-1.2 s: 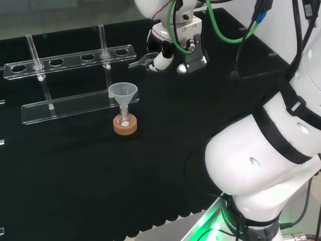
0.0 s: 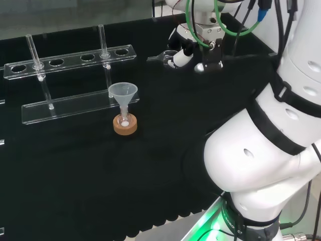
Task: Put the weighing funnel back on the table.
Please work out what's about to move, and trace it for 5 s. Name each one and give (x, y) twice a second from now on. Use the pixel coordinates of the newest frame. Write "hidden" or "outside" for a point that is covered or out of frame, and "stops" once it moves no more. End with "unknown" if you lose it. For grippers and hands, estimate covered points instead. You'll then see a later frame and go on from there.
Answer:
clear glass weighing funnel: (166, 58) (172, 64) (176, 67) (171, 75) (169, 81) (168, 84) (168, 86) (168, 85) (168, 86) stops
robot's hand: (172, 59) (182, 62) (181, 68) (176, 75) (174, 81) (174, 85) (173, 86) (173, 85) (173, 87) (171, 89) (165, 80)

